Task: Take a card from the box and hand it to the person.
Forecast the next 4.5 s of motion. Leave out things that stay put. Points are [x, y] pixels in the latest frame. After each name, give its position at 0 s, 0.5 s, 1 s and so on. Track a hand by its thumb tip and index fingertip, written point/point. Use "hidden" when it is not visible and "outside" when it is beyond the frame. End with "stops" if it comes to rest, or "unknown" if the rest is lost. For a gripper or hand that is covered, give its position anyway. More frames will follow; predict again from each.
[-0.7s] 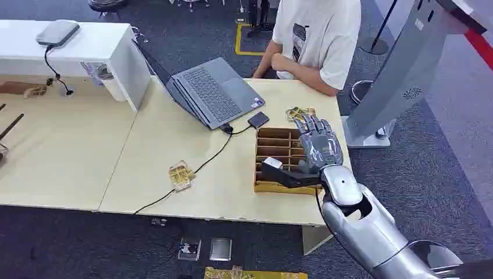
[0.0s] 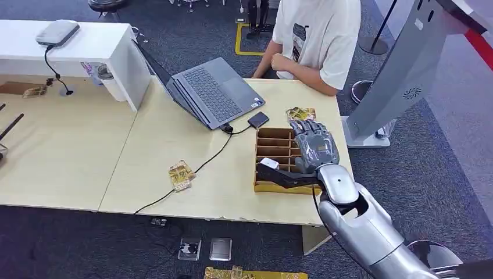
five-fingered robot hand: [297, 159]/[292, 122] [298, 159]/[292, 126] [299, 159]/[293, 131] [299, 160]/[293, 134] [300, 160]/[295, 135] [300, 160]/[294, 137] [300, 160]/[293, 140] [301, 160]/[297, 143] stops
human hand on the left: outside outside outside outside outside outside outside outside [246, 73]/[242, 75] [250, 63]/[246, 65]
human hand on the right: [275, 55]/[273, 62] [275, 55]/[272, 62] [274, 55]/[272, 62] [271, 55]/[268, 61] [262, 57]/[260, 62] [261, 58]/[258, 63] [260, 58]/[258, 63] [262, 57]/[260, 62] stops

